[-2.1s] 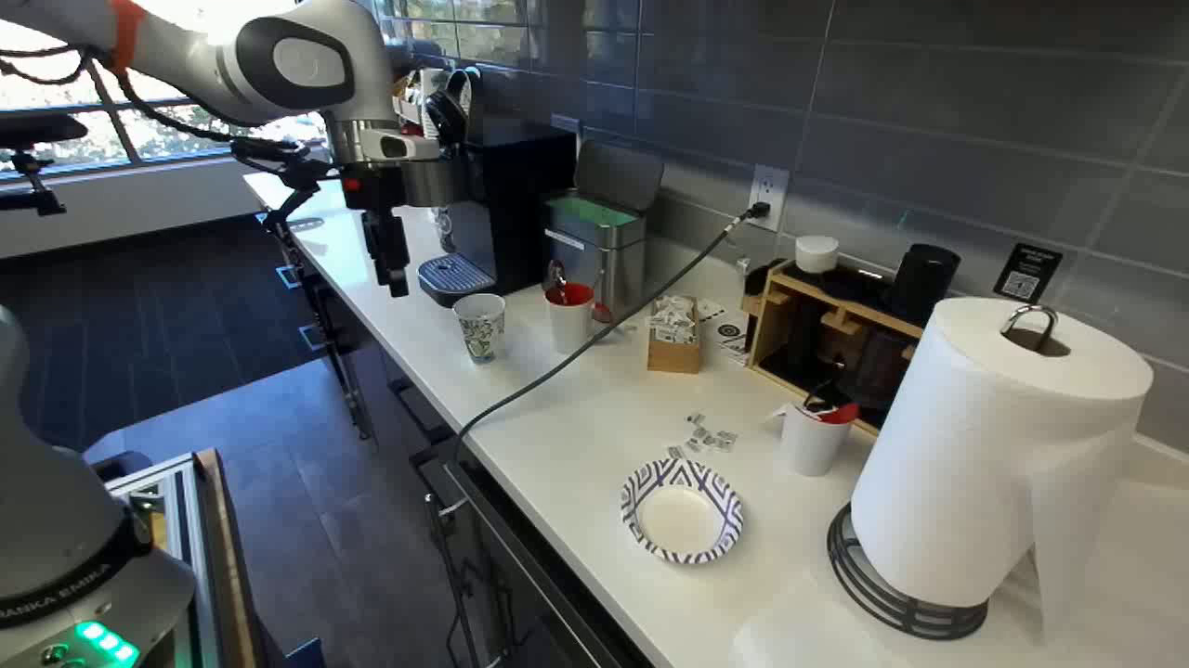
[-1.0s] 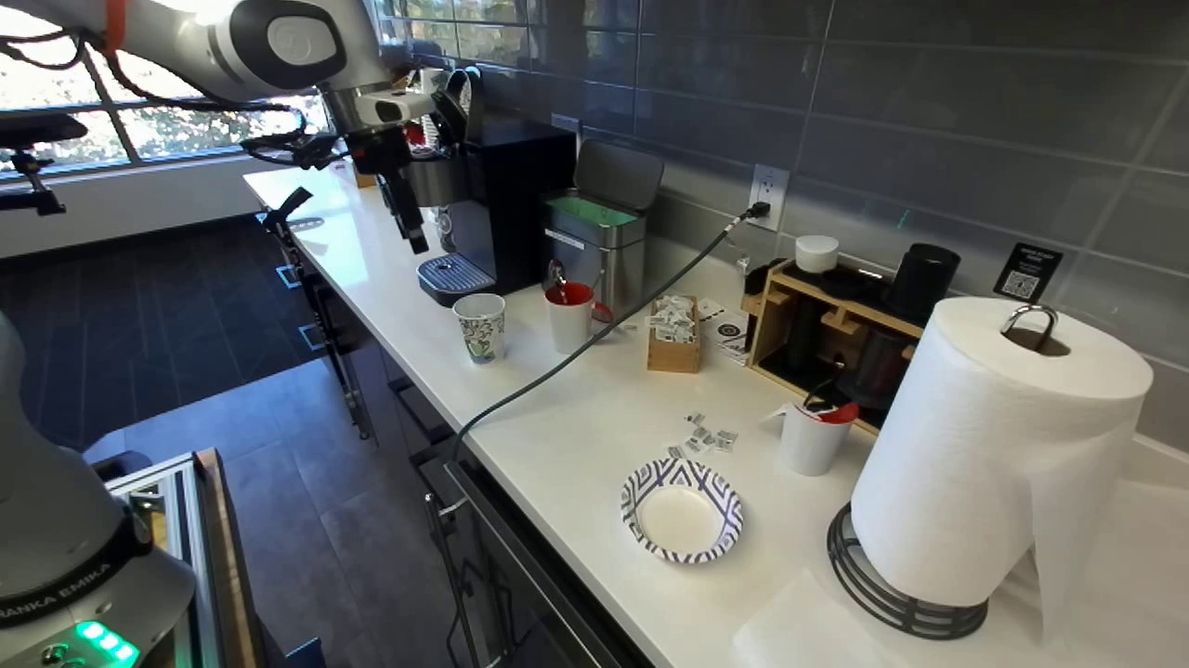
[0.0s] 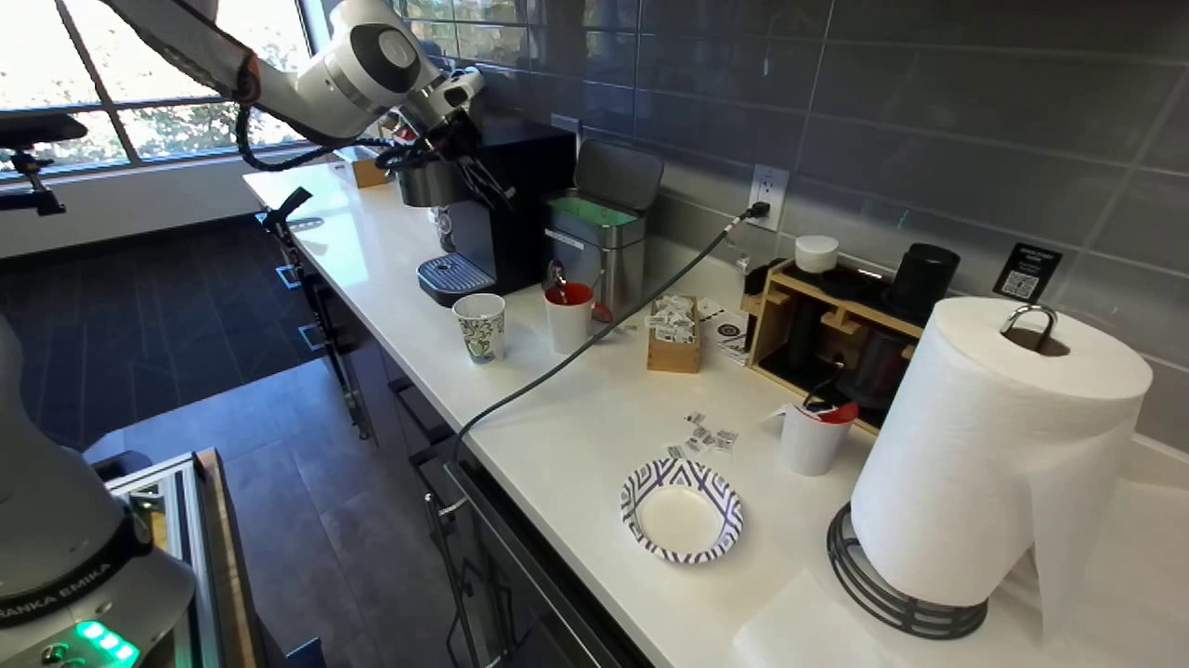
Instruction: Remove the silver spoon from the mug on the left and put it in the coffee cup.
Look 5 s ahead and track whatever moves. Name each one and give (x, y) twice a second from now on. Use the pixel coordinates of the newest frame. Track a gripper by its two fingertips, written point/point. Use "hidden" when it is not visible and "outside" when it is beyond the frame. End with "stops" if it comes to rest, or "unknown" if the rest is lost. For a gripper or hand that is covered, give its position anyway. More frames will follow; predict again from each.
gripper: (520, 206)/(501, 206) (523, 208)/(504, 208) (526, 219)/(507, 221) (535, 237)/(516, 238) (573, 250)/(545, 244) (582, 266)/(549, 258) (553, 258)/(522, 246) (537, 254)/(515, 239) (550, 250)/(528, 238) (566, 258)/(543, 248) (570, 260)/(547, 251)

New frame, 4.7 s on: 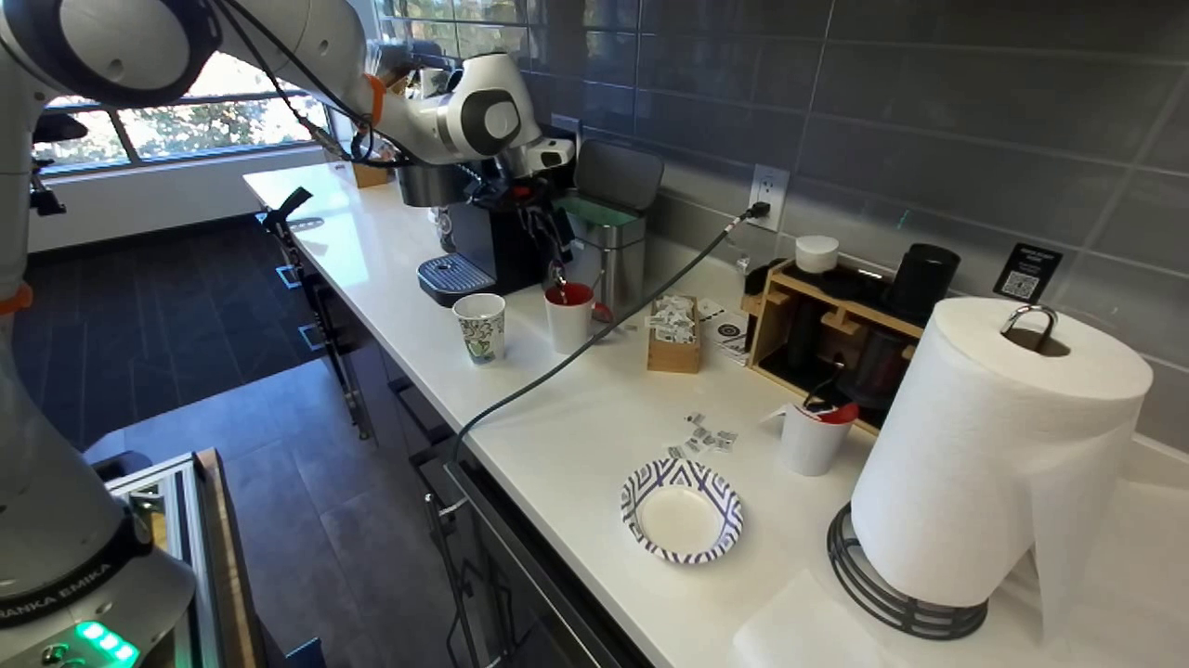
silver spoon: (565, 297) (565, 297) (565, 297) (570, 298) (571, 292) (570, 278) (562, 254) (530, 226) (479, 221) (447, 237) (450, 255)
gripper: (569, 260)/(546, 251) (571, 263)/(549, 254) (570, 274)/(558, 269) (564, 270)/(562, 269) (557, 265)/(556, 265) (569, 249)/(568, 249) (561, 214)/(560, 214) (538, 180)/(537, 179) (480, 182)/(479, 180) (441, 196)/(440, 194) (452, 223)/(451, 221)

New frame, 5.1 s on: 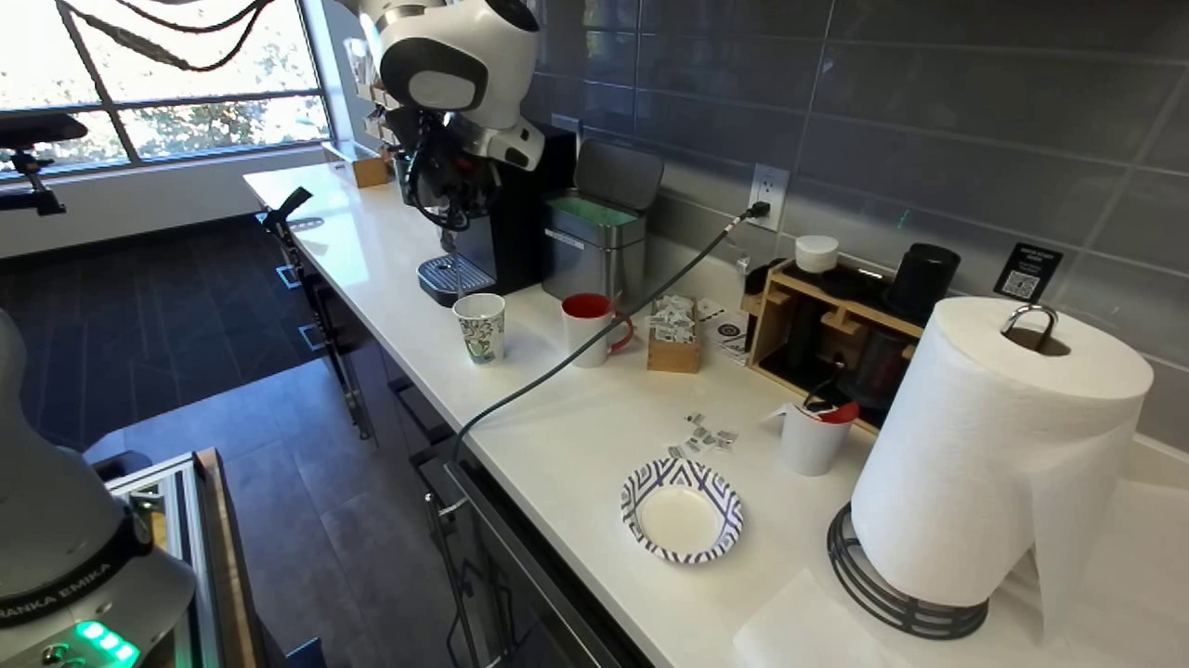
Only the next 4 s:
silver spoon: (453, 260) (455, 260) (460, 255) (474, 253) (479, 265) (470, 281) (479, 298) (481, 306) (478, 308)
gripper: (455, 226)/(454, 225) (454, 221)/(454, 220) (464, 212)/(463, 211) (474, 217)/(473, 215) (479, 234)/(478, 232) (466, 246)/(465, 244) (482, 274)/(481, 272) (490, 288)/(481, 277) (501, 291)/(481, 265)

